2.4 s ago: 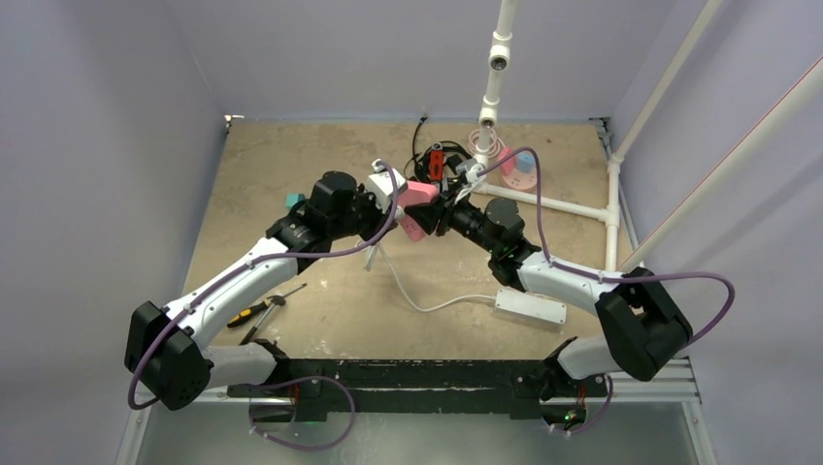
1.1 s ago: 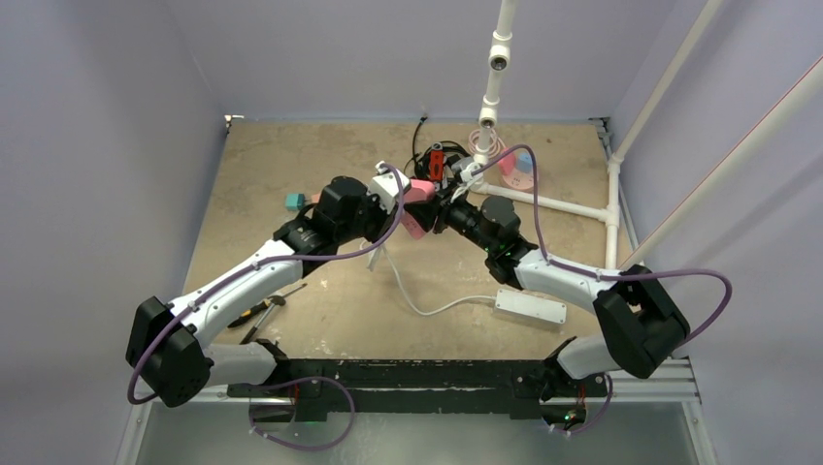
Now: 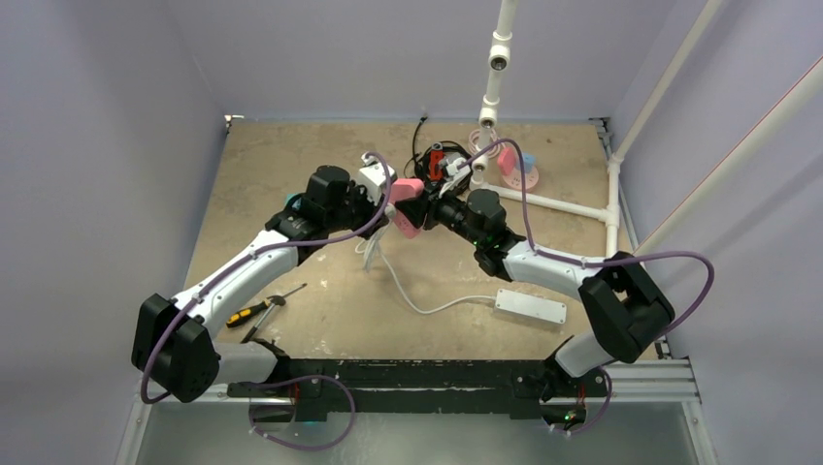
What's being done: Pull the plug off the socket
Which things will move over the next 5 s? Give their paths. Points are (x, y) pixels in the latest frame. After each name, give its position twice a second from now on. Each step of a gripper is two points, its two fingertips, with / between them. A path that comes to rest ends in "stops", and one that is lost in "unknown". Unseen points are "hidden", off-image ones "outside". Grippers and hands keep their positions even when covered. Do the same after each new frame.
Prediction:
pink triangular socket: (408, 204) (403, 203) (397, 202) (391, 200) (393, 202) (392, 200) (394, 197) (422, 205) (409, 202) (419, 193) (424, 188)
white power strip: (530, 307) (530, 307) (530, 307) (530, 307) (530, 307) (530, 307) (530, 307) (530, 307) (516, 303) (436, 275) (372, 253)
white plug: (386, 211) (382, 210) (377, 209) (373, 208) (374, 209) (373, 207) (375, 205) (384, 209) (337, 195) hidden hidden
robot's left gripper: (383, 215)/(386, 217) (387, 216)/(390, 219) (388, 215)/(391, 218) (372, 213)/(374, 215) (373, 213)/(376, 216) (369, 210)/(372, 212) (373, 209)/(376, 211) (382, 216)/(385, 219) (335, 193)/(339, 194) (252, 151)/(257, 151) (197, 109)/(202, 108)
robot's right gripper: (398, 201)/(405, 196) (401, 198)/(408, 194) (401, 196)/(409, 193) (386, 200)/(395, 194) (386, 194)/(395, 192) (388, 195)/(396, 191) (392, 194)/(401, 190) (417, 200)/(426, 199) (403, 197)/(412, 195) (417, 187)/(426, 186) (427, 181)/(437, 180)

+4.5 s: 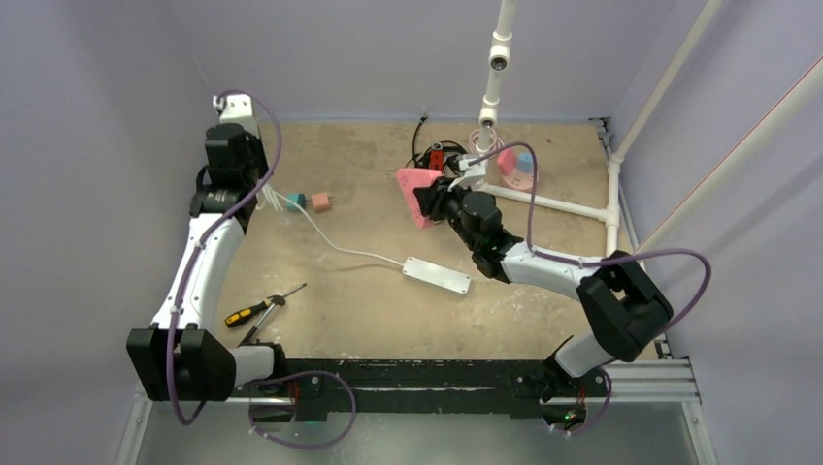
pink triangular socket: (419, 193) (424, 188) (393, 202) (348, 208) (348, 219) (348, 222) (346, 223) (347, 221) (340, 217) stops
white power strip: (436, 275) (372, 253) (369, 253) (373, 254) (373, 254) (373, 254) (373, 254) (372, 252) (357, 238) (349, 229) (348, 229)
white plug: hidden hidden (264, 177) (279, 191) (280, 193) (280, 190) hidden hidden hidden hidden hidden
robot's left gripper: (254, 153)/(258, 152) (197, 109)/(202, 108) (257, 169)/(261, 168) (278, 195)/(283, 194) (262, 196)/(296, 190) (274, 171)/(310, 168) (300, 172)/(336, 172) (302, 169)/(338, 170) (303, 169)/(339, 170) (304, 170)/(340, 171) (313, 169)/(349, 172)
robot's right gripper: (416, 188)/(425, 186) (428, 181)/(437, 180) (391, 200)/(400, 197) (340, 202)/(349, 198) (336, 214)/(364, 202) (354, 182)/(386, 174) (372, 244)/(398, 239) (380, 254)/(403, 252) (354, 236)/(375, 234) (344, 224)/(367, 222) (435, 192)/(461, 198)

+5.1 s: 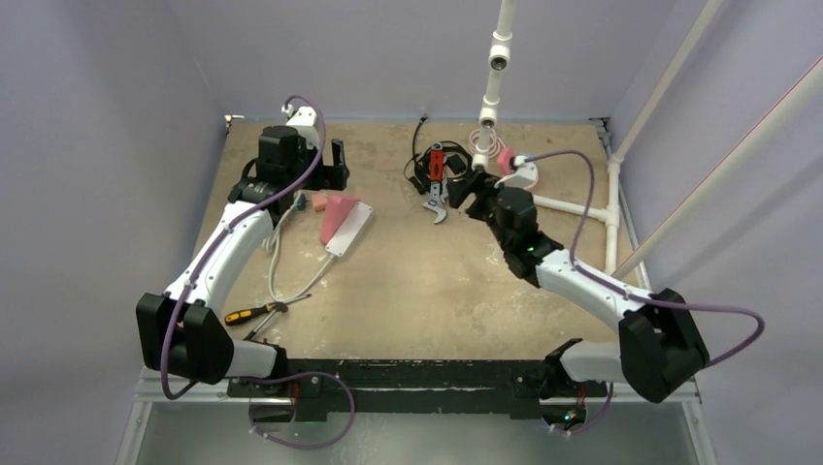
round pink socket: (519, 175) (519, 175) (519, 175) (519, 175) (519, 175) (520, 175) (524, 173) (526, 174) (521, 198) (489, 216) (464, 237)
pink plug: (507, 161) (507, 161) (507, 161) (507, 161) (507, 161) (507, 160) (512, 156) (516, 155) (510, 177) (479, 198) (455, 220)
robot's left gripper: (313, 169)/(349, 172) (312, 168)/(349, 171) (312, 168)/(349, 171) (313, 168)/(349, 171) (313, 168)/(349, 171) (314, 168)/(350, 171) (314, 168)/(350, 171) (315, 168)/(351, 172) (317, 168)/(352, 171) (327, 172)/(362, 176) (363, 197)/(395, 208)
robot's right gripper: (448, 184)/(474, 192) (521, 148)/(546, 165) (523, 154)/(549, 169) (521, 153)/(546, 167) (518, 156)/(540, 168) (521, 157)/(535, 164) (524, 155)/(538, 162) (532, 147)/(546, 154) (527, 174)/(541, 181) (496, 200)/(510, 207) (470, 220)/(483, 226)

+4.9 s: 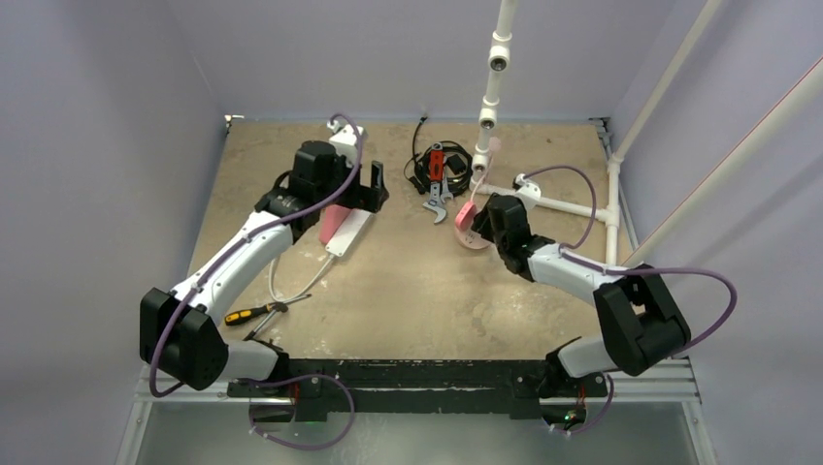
round pink socket: (473, 232) (426, 254) (416, 262) (415, 261) (415, 261) (416, 261) (418, 258) (419, 248) stops
pink plug: (465, 216) (413, 239) (395, 252) (395, 252) (395, 252) (395, 251) (399, 244) (406, 229) stops
robot's left gripper: (355, 184)/(388, 194) (376, 224)/(406, 238) (359, 213)/(393, 226) (334, 207)/(370, 215) (331, 205)/(367, 212) (328, 204)/(365, 210) (334, 205)/(369, 212) (374, 233)/(402, 244) (391, 236)/(411, 242) (402, 236)/(406, 237) (404, 236)/(407, 237)
robot's right gripper: (476, 218)/(489, 224) (422, 234)/(436, 237) (402, 241)/(432, 246) (408, 204)/(435, 203) (384, 210)/(411, 198) (373, 226)/(397, 212) (394, 206)/(394, 206) (413, 196)/(413, 196) stops

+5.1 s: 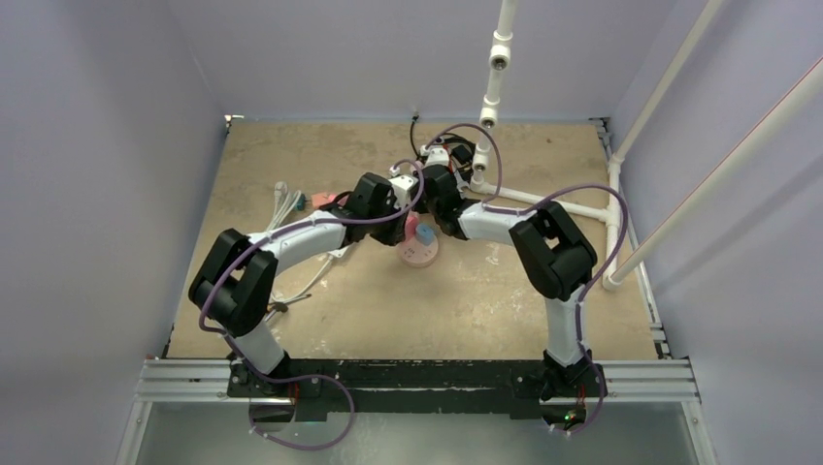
round pink socket: (418, 249) (403, 245) (387, 241) (377, 238) (377, 238) (377, 238) (376, 238) (372, 238) stops
pink plug: (410, 226) (395, 221) (380, 217) (369, 213) (372, 214) (374, 214) (371, 213) stops
robot's left gripper: (401, 235)/(403, 236) (362, 219)/(365, 221) (363, 221)/(366, 222) (364, 221)/(367, 223) (366, 222)/(368, 224) (371, 221)/(373, 223) (364, 219)/(367, 220) stops
robot's right gripper: (413, 194)/(419, 194) (409, 201)/(434, 198) (383, 220)/(407, 209) (381, 231)/(398, 222) (383, 226)/(390, 222) (383, 226)/(391, 221) (382, 227)/(390, 223) stops

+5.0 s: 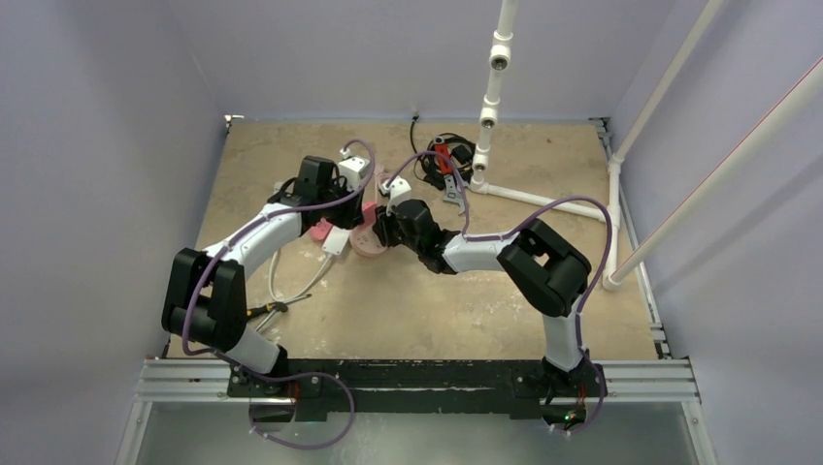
round pink socket: (369, 238) (368, 238) (368, 238) (369, 238) (370, 239) (372, 240) (372, 240) (372, 240) (388, 239) (400, 225) (406, 221)
pink plug: (365, 212) (361, 211) (364, 212) (363, 208) (362, 204) (361, 199) (331, 194) (335, 200) (336, 202) hidden hidden
robot's left gripper: (362, 218)/(365, 220) (354, 215)/(356, 216) (361, 217)/(364, 219) (350, 214)/(353, 214) (361, 216)/(363, 217) (356, 207)/(359, 208) (322, 200)/(325, 199) (304, 201)/(330, 198) (339, 194)/(366, 196) (366, 211)/(388, 210) (385, 218)/(404, 217)
robot's right gripper: (376, 226)/(384, 222) (375, 226)/(383, 222) (375, 225)/(383, 222) (373, 225)/(381, 222) (374, 225)/(382, 221) (375, 226)/(384, 222) (375, 226)/(384, 222) (376, 226)/(384, 222) (391, 224)/(400, 221) (407, 213)/(416, 211) (413, 207)/(422, 207)

